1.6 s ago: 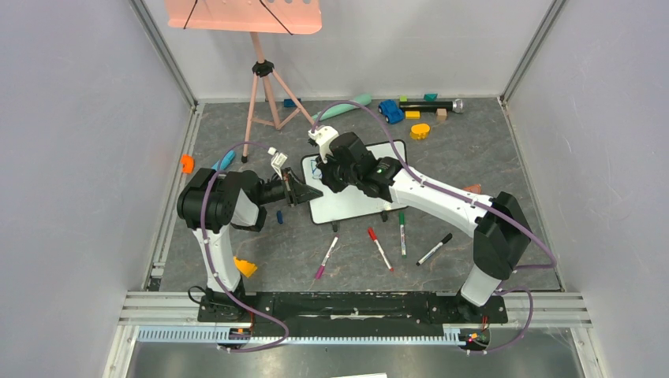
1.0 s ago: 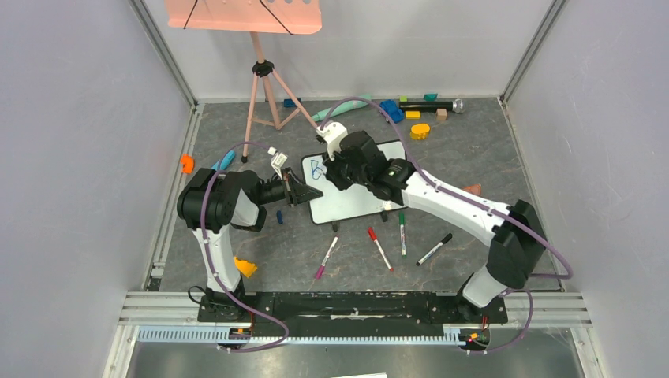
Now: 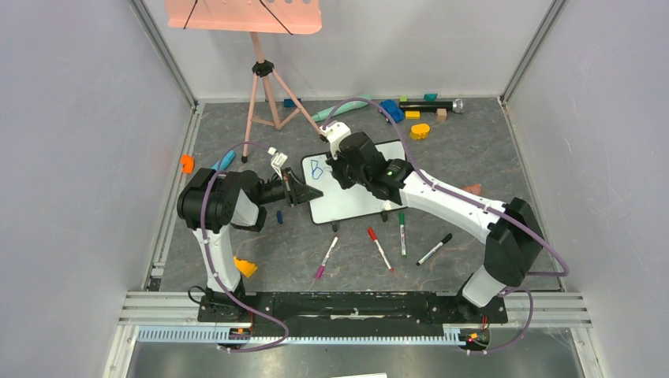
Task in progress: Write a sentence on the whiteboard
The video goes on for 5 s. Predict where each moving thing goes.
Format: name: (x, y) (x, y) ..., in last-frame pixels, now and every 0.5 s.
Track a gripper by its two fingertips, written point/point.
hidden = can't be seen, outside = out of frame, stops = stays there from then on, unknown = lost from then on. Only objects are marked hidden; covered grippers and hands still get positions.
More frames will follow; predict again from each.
blue marker: (330, 169) (330, 169) (330, 169) (332, 171) (333, 173) (333, 172) (332, 170) (333, 168) (339, 165) (345, 162) (340, 162)
robot's right gripper: (336, 172)/(337, 171) (336, 171)/(337, 171) (336, 171)/(337, 170) (338, 175)/(339, 174) (339, 176)/(340, 175) (338, 174)/(339, 173) (338, 172)/(339, 172) (339, 172)/(340, 171) (341, 169)/(342, 168) (346, 162)/(347, 161) (344, 162)/(345, 162)

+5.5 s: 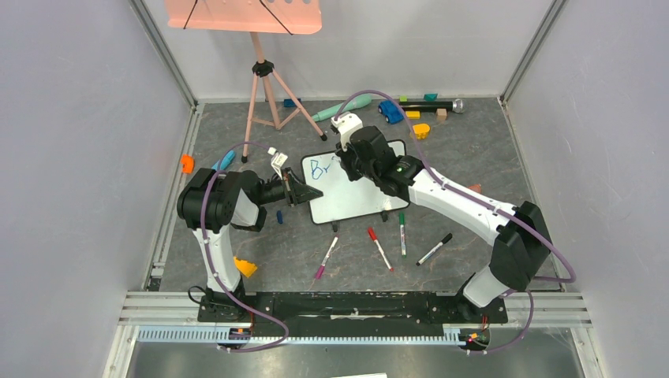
robot's right gripper: (345, 162)/(346, 161) (344, 163)/(345, 162) (347, 168)/(348, 167) (346, 170)/(348, 169) (345, 168)/(346, 167) (349, 180)/(350, 179) (349, 173)/(350, 172) (354, 166)/(355, 166) (353, 164)/(354, 163) (352, 165)/(353, 164) (353, 171)/(355, 171)

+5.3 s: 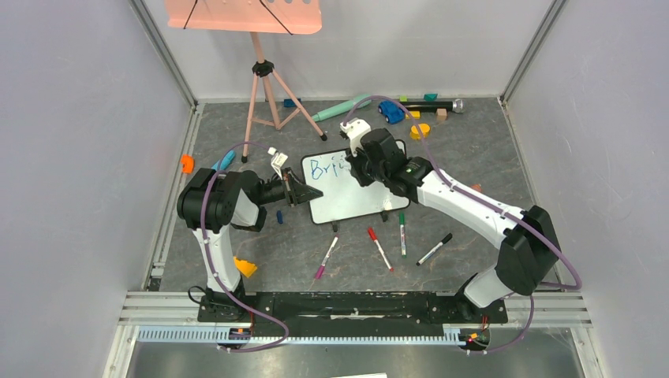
blue marker: (348, 166) (349, 167) (351, 170) (352, 173) (354, 168) (357, 163) (359, 157) (362, 166) stops
robot's right gripper: (355, 170)/(356, 169) (354, 162)/(355, 162) (358, 175)/(359, 175) (355, 180)/(356, 179) (357, 170)/(358, 169) (361, 157)/(362, 157) (360, 158)/(361, 158) (363, 170)/(364, 170) (363, 173)/(364, 173) (362, 168)/(363, 167) (363, 166)/(364, 166)

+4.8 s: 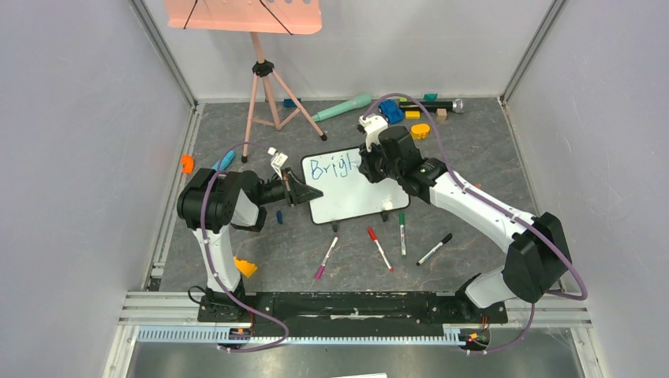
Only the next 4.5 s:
blue marker: (363, 163) (364, 162) (367, 163) (370, 164) (374, 166) (372, 162) (374, 160) (377, 159) stops
robot's right gripper: (363, 167)/(364, 166) (364, 166)/(365, 165) (366, 166)/(367, 166) (369, 173)/(370, 172) (371, 169)/(373, 168) (371, 165)/(372, 164) (373, 164)/(374, 164) (378, 162)/(379, 162) (378, 156)/(379, 156) (374, 158)/(375, 158)

